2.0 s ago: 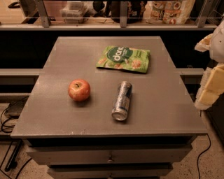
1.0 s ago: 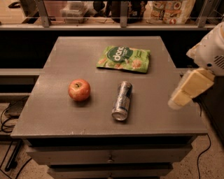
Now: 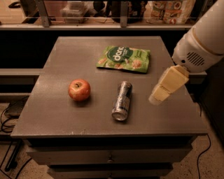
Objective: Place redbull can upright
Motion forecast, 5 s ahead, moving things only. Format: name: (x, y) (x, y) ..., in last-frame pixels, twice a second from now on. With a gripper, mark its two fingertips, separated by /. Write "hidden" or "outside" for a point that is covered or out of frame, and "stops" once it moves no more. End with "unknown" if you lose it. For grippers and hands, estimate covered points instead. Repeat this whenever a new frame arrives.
silver and blue Red Bull can: (122, 101) (122, 101) (122, 101) (122, 101) (122, 101) (122, 101) (122, 101) (123, 102) (126, 104) (127, 101) (132, 90)
white gripper with yellow fingers: (153, 101)/(174, 58) (135, 99)/(163, 61) (125, 98)/(155, 65) (121, 96)/(156, 72) (118, 94)/(156, 81) (113, 91)/(155, 88) (107, 91)/(150, 89) (110, 93)/(144, 90) (118, 94)/(135, 92) (117, 90)/(135, 87) (119, 79)/(135, 74)

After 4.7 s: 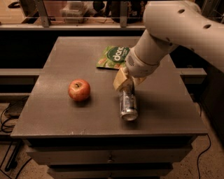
silver and blue Red Bull can: (128, 100) (134, 85) (137, 74) (138, 69) (137, 71) (135, 73) (130, 72) (124, 70) (123, 70) (123, 71) (124, 73)
white gripper with yellow fingers: (117, 89)/(134, 86) (120, 74)/(135, 69) (121, 63)/(132, 57) (120, 57)/(129, 50) (118, 61)/(124, 50) (115, 67)/(117, 52) (111, 71)/(110, 55) (109, 70)/(106, 52) (110, 69)/(107, 51) (112, 68)/(110, 50) (114, 69)/(114, 51)

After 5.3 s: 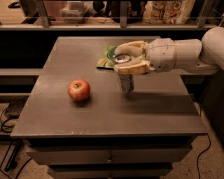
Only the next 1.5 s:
silver and blue Red Bull can: (125, 73) (125, 76) (126, 77) (125, 79)
white gripper with yellow fingers: (115, 69)/(115, 51) (117, 71)/(117, 54) (118, 73)/(118, 55) (127, 91)/(125, 44)

